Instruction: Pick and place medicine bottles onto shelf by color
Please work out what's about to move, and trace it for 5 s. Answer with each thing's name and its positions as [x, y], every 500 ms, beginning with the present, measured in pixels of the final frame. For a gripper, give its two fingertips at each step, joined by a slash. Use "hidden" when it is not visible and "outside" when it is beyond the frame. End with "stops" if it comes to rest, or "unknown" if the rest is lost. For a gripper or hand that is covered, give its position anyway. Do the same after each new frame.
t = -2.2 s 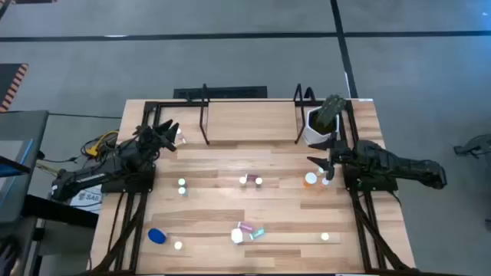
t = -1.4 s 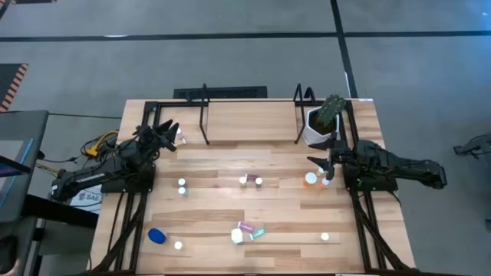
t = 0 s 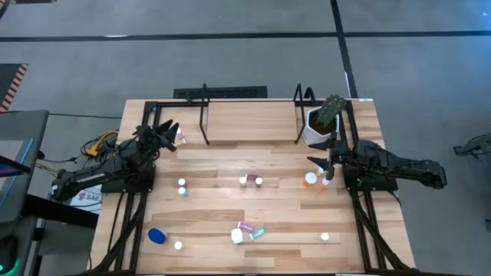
robot's left gripper: [173, 121]/[179, 124] [179, 125]/[184, 130] [186, 134]/[188, 138] [188, 137]/[189, 141] [178, 128]/[181, 134] [187, 121]/[193, 126] [180, 115]/[189, 117] [179, 120]/[188, 122] [172, 110]/[181, 112] [173, 119]/[182, 122] [173, 125]/[182, 128]

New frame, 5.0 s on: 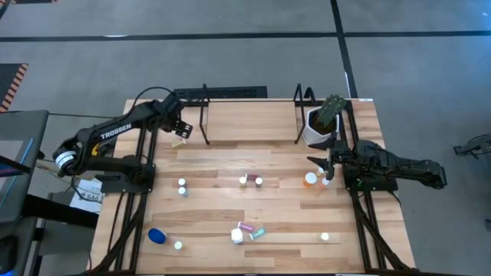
robot's left gripper: [173, 125]/[182, 128] [170, 126]/[181, 130] [172, 129]/[182, 132] [172, 129]/[180, 132] [176, 129]/[180, 130] [176, 100]/[181, 102] [205, 87]/[208, 91] [222, 102]/[223, 107] stops

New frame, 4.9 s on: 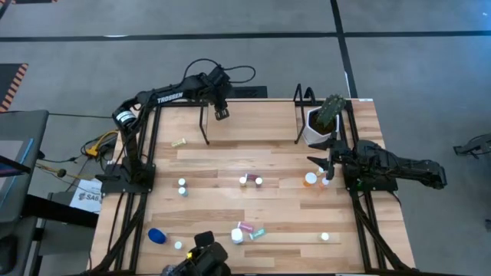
robot's left gripper: [223, 100]/[225, 104] [223, 100]/[225, 104] [224, 103]/[225, 107] [224, 102]/[225, 107] [224, 102]/[225, 107] [223, 101]/[225, 107] [221, 93]/[223, 100] [203, 109]/[207, 116] [179, 149]/[188, 154] [177, 170]/[186, 174] [176, 175]/[186, 182]

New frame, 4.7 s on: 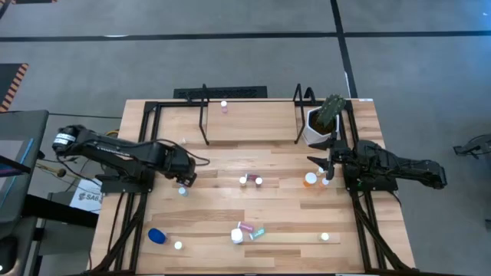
robot's left gripper: [176, 172]/[184, 177] [177, 178]/[187, 185] [178, 179]/[186, 185] [180, 181]/[186, 185] [181, 179]/[188, 184] [180, 179]/[186, 183] [182, 180]/[185, 183] [197, 169]/[201, 172] [218, 150]/[221, 154] [225, 125]/[227, 130] [223, 119]/[225, 124]

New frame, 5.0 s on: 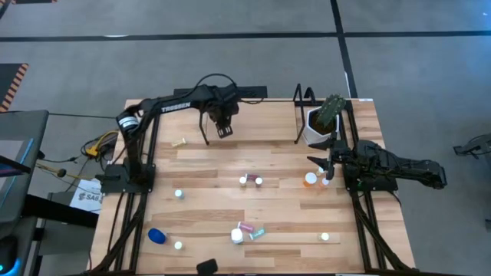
robot's left gripper: [223, 119]/[225, 124] [221, 114]/[223, 119] [220, 114]/[221, 118] [221, 113]/[221, 118] [221, 114]/[221, 119] [221, 114]/[221, 119] [221, 113]/[221, 118] [221, 111]/[221, 118] [219, 108]/[221, 116] [223, 109]/[226, 117] [230, 137]/[231, 146]

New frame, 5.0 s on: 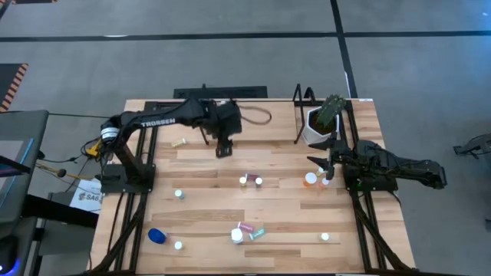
robot's left gripper: [230, 137]/[231, 146] [210, 167]/[211, 177] [183, 181]/[189, 188] [177, 186]/[185, 193] [176, 188]/[183, 195] [177, 191]/[181, 194] [191, 183]/[194, 186] [214, 162]/[216, 167] [225, 141]/[226, 147] [220, 128]/[221, 134] [219, 126]/[219, 131]

